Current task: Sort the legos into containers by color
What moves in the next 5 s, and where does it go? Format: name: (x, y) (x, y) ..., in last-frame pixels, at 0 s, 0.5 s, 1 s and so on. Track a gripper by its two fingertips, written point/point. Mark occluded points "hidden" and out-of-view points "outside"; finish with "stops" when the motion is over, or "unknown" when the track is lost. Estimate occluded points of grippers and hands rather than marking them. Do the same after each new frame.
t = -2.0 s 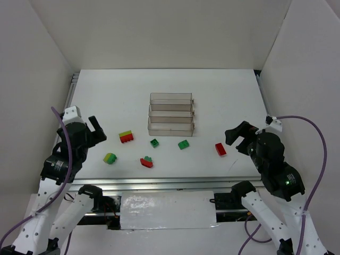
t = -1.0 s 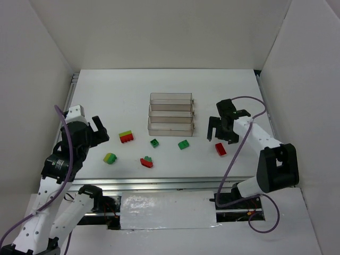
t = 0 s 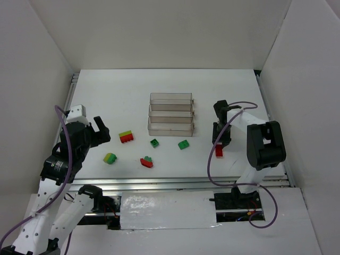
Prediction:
red rectangular brick: (219, 151) (195, 110) (184, 97) (183, 100) (184, 103) stops
red curved brick: (147, 163) (147, 163) (147, 163) (147, 163) (147, 163) (147, 163) (147, 163) (147, 163) (146, 166) (150, 151) hidden
robot's left gripper: (88, 133)/(108, 128) (88, 133)/(108, 128) (89, 133)/(108, 128) (90, 132)/(110, 128) (90, 133)/(109, 128) (83, 133)/(102, 126) (84, 133)/(103, 126) (85, 133)/(104, 127) (85, 133)/(104, 127) (97, 131)/(115, 127) (148, 132)/(157, 137)
robot's right gripper: (215, 147)/(222, 148) (194, 106)/(201, 108) (180, 91)/(186, 92) (178, 90)/(186, 92) (168, 95)/(185, 96) (137, 150)/(156, 150) (142, 154)/(158, 156) (143, 154)/(155, 156) (145, 157)/(151, 159) (150, 144)/(157, 146) (163, 120)/(169, 125)

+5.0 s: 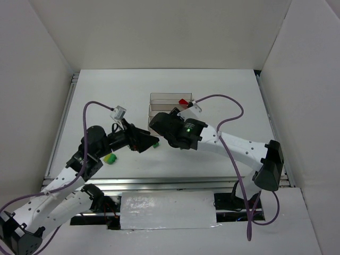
red curved brick: hidden hidden (158, 130) (157, 130) (158, 130) (159, 122) (168, 95) (170, 95) (172, 103) stops
small green brick: hidden hidden hidden hidden hidden hidden (202, 131) (200, 139) (197, 140) hidden hidden
robot's left gripper: (150, 132)/(158, 138) (151, 128)/(161, 133) (153, 128)/(161, 132) (155, 130)/(160, 132) (155, 130)/(160, 132) (154, 123)/(161, 124) (162, 95)/(169, 94) (166, 93)/(172, 92) (159, 96)/(173, 94) (118, 96)/(136, 91) (102, 137)/(122, 136)
robot's right gripper: (163, 120)/(169, 125) (167, 119)/(172, 125) (163, 120)/(168, 125) (160, 120)/(166, 125) (163, 120)/(168, 125) (193, 120)/(198, 125) (204, 125)/(210, 129) (201, 133)/(208, 136) (195, 132)/(202, 134) (175, 107)/(182, 109) (178, 106)/(187, 107)

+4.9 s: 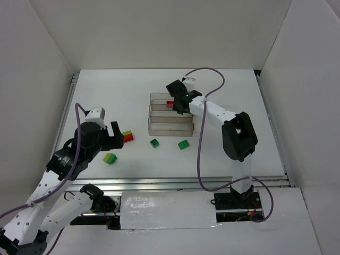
green rectangular brick: (183, 145) (183, 145) (183, 145) (183, 145) (182, 144) hidden hidden hidden hidden (174, 113) (174, 113)
robot's right gripper: (179, 107)/(185, 109) (175, 106)/(192, 109) (175, 139)/(192, 137) (173, 148)/(188, 142) (177, 147)/(186, 144) (171, 149)/(179, 146) (168, 109)/(177, 108) (172, 107)/(181, 107) (165, 113)/(182, 111) (145, 143)/(160, 133) (149, 149)/(160, 140)

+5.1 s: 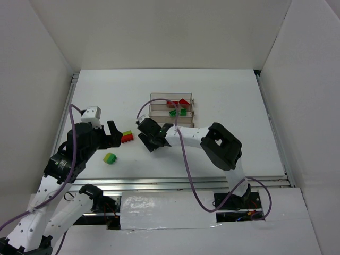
green square brick: hidden hidden (178, 113) (182, 115) (185, 116) hidden hidden hidden hidden hidden hidden
green rounded brick: (112, 159) (112, 159) (112, 159) (112, 159) (112, 159) (112, 159) (112, 159) (112, 160) (116, 158) (148, 145) (159, 147)
robot's left gripper: (103, 134)/(121, 133) (103, 134)/(121, 133) (102, 134)/(121, 133) (93, 136)/(113, 131) (103, 152)/(119, 144) (101, 154)/(116, 145) (102, 158)/(118, 149) (105, 162)/(117, 154) (110, 159)/(118, 154) (144, 147)/(152, 149) (156, 145)/(163, 151)
robot's right gripper: (150, 148)/(158, 142) (151, 137)/(156, 134) (171, 108)/(177, 108) (167, 109)/(183, 108) (158, 115)/(176, 113) (156, 135)/(173, 132) (157, 135)/(174, 132) (157, 135)/(174, 132) (156, 137)/(172, 135) (159, 130)/(174, 133) (158, 143)/(169, 144)

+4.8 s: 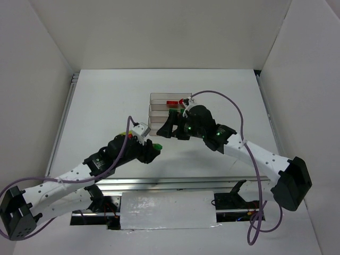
green rectangular brick: (173, 113) (173, 113) (173, 113) (173, 113) (173, 113) (173, 113) (173, 113) (173, 113) (173, 113) (170, 112) (166, 112)
green rounded brick: (157, 147) (161, 147) (166, 145) (172, 151) (176, 160) (178, 163) (177, 163) (177, 137) (178, 109) (178, 110) (177, 114)
lime rounded brick: hidden (159, 146) (163, 144) (169, 150) (173, 158) (175, 160) (166, 149) (143, 136) (130, 134) (140, 133) (149, 130)
robot's left gripper: (153, 146)/(160, 151) (159, 146)/(166, 153) (157, 142)/(169, 155) (156, 138)/(169, 149) (166, 156)/(172, 170) (173, 161)/(176, 167) (161, 145)/(164, 150) (133, 129)/(140, 132) (124, 136)/(132, 138) (132, 138)/(139, 140) (158, 123)/(165, 125)
robot's right gripper: (157, 133)/(170, 134) (158, 147)/(166, 147) (159, 150)/(163, 150) (169, 152)/(171, 149) (175, 160)/(174, 155) (176, 164)/(174, 159) (178, 168)/(176, 162) (171, 125)/(177, 125) (174, 103)/(180, 104) (171, 104)/(185, 107) (190, 113)/(206, 118)

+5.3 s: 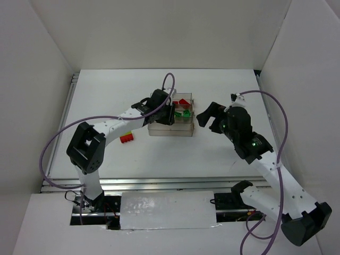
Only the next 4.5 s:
long lime brick: (125, 133) hidden hidden (125, 133) hidden hidden (160, 140) (164, 143) (166, 142) (178, 123)
long red studded brick: (126, 138) (126, 138) (126, 138) (126, 138) (126, 138) hidden (157, 144) (160, 147) (160, 146) (156, 144)
robot's left gripper: (167, 120)/(173, 121) (169, 123)/(175, 125) (158, 122)/(174, 125) (114, 136)/(131, 130) (116, 139)/(132, 133) (119, 142)/(132, 137) (144, 137)/(156, 140) (158, 143)/(167, 153) (158, 142)/(167, 152) (152, 140)/(163, 149)
robot's right gripper: (198, 116)/(214, 121) (198, 120)/(214, 125) (198, 121)/(214, 125) (193, 126)/(209, 129) (191, 128)/(206, 130) (189, 128)/(205, 130) (184, 127)/(197, 130) (165, 139)/(176, 140) (162, 143)/(167, 143) (176, 124)/(182, 125)

